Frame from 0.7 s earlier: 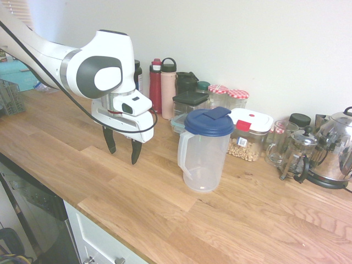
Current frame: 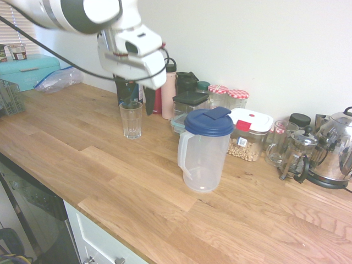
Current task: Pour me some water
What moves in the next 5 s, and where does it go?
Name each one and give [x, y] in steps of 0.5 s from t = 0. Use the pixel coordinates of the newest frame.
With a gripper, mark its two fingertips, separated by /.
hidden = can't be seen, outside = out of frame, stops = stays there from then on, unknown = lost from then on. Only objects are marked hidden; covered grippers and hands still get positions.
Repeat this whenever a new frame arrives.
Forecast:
clear plastic pitcher with blue lid: [206, 149] [206, 149] [206, 149] [206, 149] [206, 149] [206, 148] [207, 142] [184, 119] [151, 92] [142, 105] [143, 109]
gripper: [155, 106]/[135, 97] [184, 106]/[159, 94] [193, 131]/[167, 120] [201, 145]/[176, 134] [201, 145]/[179, 136] [196, 146]/[184, 141] [193, 143]/[191, 142] [183, 95]/[181, 94] [151, 84]/[149, 84] [148, 91]/[147, 91] [146, 89]/[144, 90]

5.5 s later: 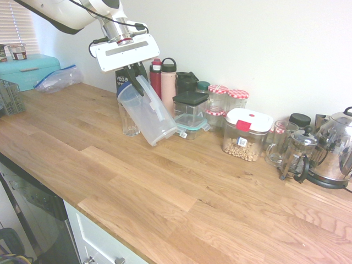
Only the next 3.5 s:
clear plastic pitcher with blue lid: [147, 111] [148, 110] [143, 94] [159, 99] [182, 121] [203, 132] [203, 144] [203, 150]
gripper: [148, 89]/[147, 90] [149, 89]/[148, 90] [148, 72]/[146, 73] [163, 86]/[161, 87] [178, 117]/[176, 117] [194, 133]/[193, 132] [191, 146]/[189, 144] [192, 151]/[188, 149]

